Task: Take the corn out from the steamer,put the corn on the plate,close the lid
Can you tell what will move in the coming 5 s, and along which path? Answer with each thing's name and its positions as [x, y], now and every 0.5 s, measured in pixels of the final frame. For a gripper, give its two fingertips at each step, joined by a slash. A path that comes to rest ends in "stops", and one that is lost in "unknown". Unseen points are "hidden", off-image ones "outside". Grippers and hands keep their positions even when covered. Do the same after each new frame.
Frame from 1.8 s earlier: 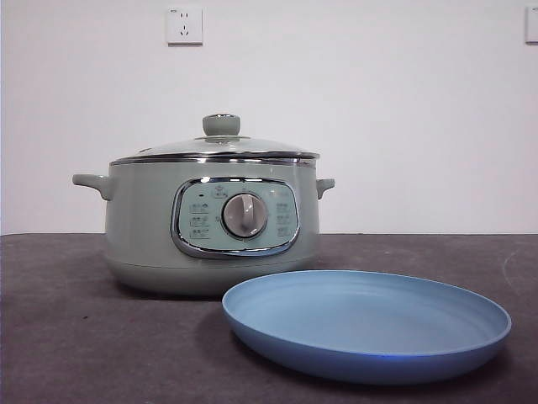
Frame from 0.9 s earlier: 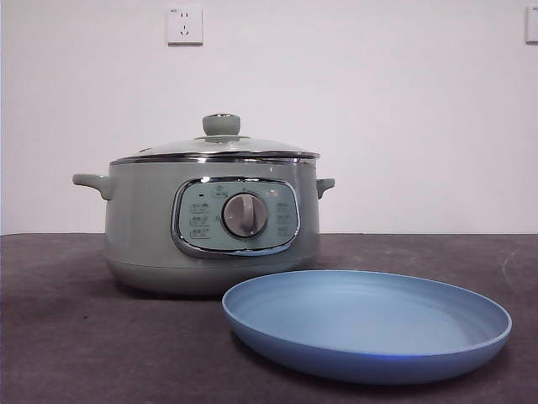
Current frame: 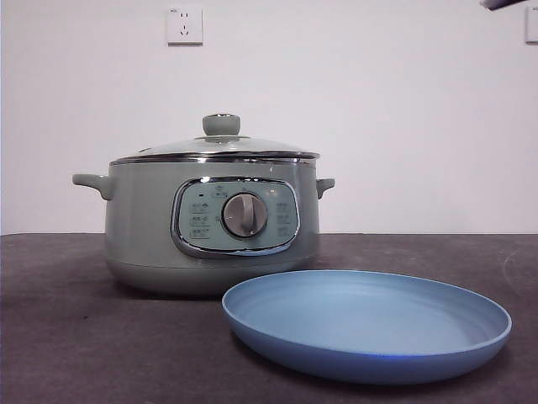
glass steamer lid: [216, 145] [216, 145] [216, 145] [216, 145] [216, 145] [216, 145] [216, 145] [216, 145] [218, 143] [213, 87] hidden
left gripper: outside outside outside [181, 77]/[231, 55] [200, 121]/[251, 110] [197, 135]/[248, 128] [202, 134]/[244, 131] [206, 134]/[241, 132] [207, 132]/[241, 131] [198, 65]/[235, 64] outside
right gripper: [481, 3]/[488, 8] [484, 8]/[490, 14] [486, 13]/[492, 19] [486, 13]/[492, 19] [486, 13]/[492, 19] [486, 13]/[492, 19] [486, 13]/[492, 19] [486, 13]/[492, 19] [486, 13]/[492, 19] [483, 10]/[489, 16] [421, 3]/[448, 25]

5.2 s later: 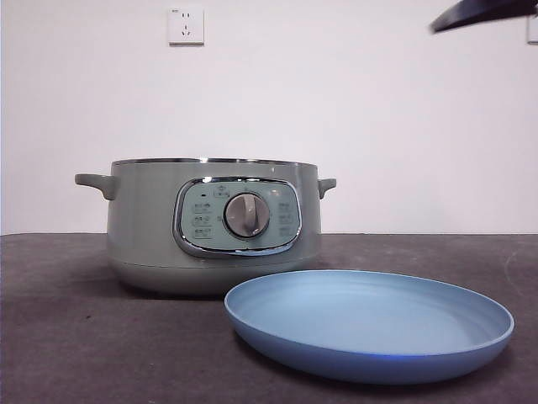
yellow corn cob: hidden hidden hidden hidden hidden [225, 155] [317, 22] [370, 162] [390, 261] [393, 305] [392, 303]
right gripper: [395, 0]/[430, 29] [268, 29]/[327, 87] [202, 85]/[270, 118] [187, 174]/[266, 189] [193, 206]/[235, 210] [204, 164]/[239, 165] [291, 24]/[326, 19] [333, 168]/[379, 155] [349, 264]/[398, 254] [346, 290]/[408, 290] [348, 169]/[437, 209]

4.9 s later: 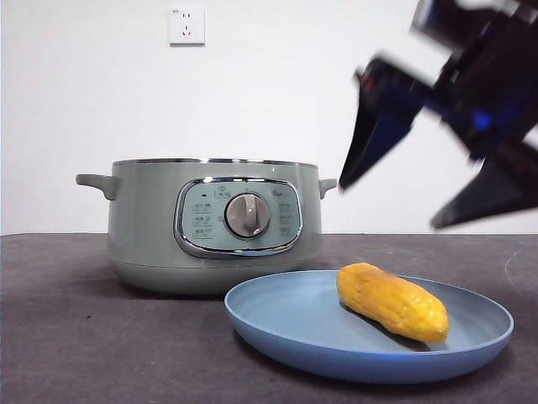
glass steamer lid: hidden [174, 13] [195, 73] [216, 133] [217, 135] [214, 145] stops
left gripper: outside outside [188, 75]/[227, 71] [203, 114]/[239, 111] [204, 119]/[239, 116] [202, 131]/[236, 129] [201, 135]/[236, 134] [200, 136]/[236, 135] [191, 106]/[238, 99] [71, 35]/[131, 41] outside
right gripper: [342, 189]/[432, 225] [388, 34]/[471, 98] [414, 26]/[497, 92] [429, 33]/[514, 99] [434, 44]/[519, 107] [434, 44]/[519, 107] [434, 44]/[519, 108] [434, 45]/[519, 108] [444, 62]/[531, 120] [446, 64]/[525, 127] [450, 65]/[524, 136]

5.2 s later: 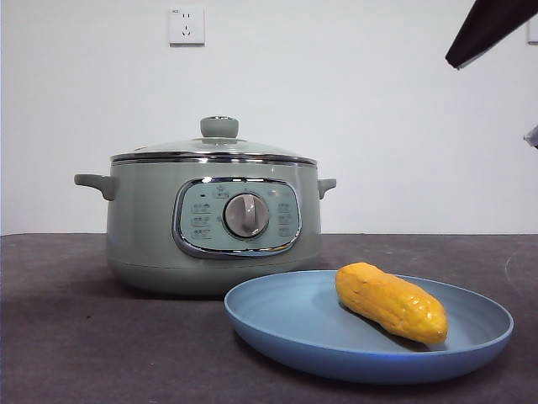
right gripper: [452, 66]/[525, 140] [473, 86]/[524, 139] [506, 119]/[514, 127] [507, 120]/[514, 126] [507, 120]/[514, 126] [507, 120]/[514, 126] [507, 120]/[514, 126] [507, 120]/[514, 126] [507, 120]/[514, 126] [507, 120]/[514, 126] [518, 83]/[524, 90]

